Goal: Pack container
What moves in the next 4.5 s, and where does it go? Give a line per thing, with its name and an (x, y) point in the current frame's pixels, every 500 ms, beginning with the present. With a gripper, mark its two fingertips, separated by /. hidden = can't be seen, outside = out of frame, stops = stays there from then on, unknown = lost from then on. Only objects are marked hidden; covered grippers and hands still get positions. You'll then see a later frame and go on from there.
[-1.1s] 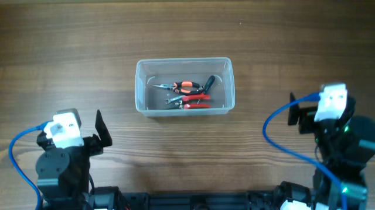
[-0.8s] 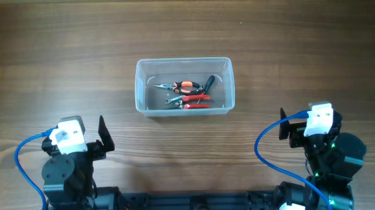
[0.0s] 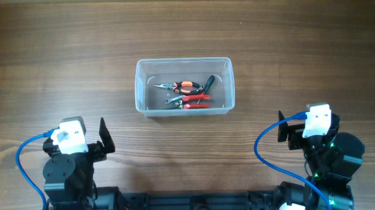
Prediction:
robot's left gripper: (64, 125)/(102, 119) (64, 125)/(102, 119) (64, 126)/(102, 119) (64, 126)/(102, 119) (64, 126)/(102, 119) (85, 124)/(121, 125) (101, 110)/(133, 113) (97, 111)/(129, 112) stops
robot's right gripper: (280, 112)/(316, 106) (268, 114)/(306, 103) (259, 110)/(292, 103) stops

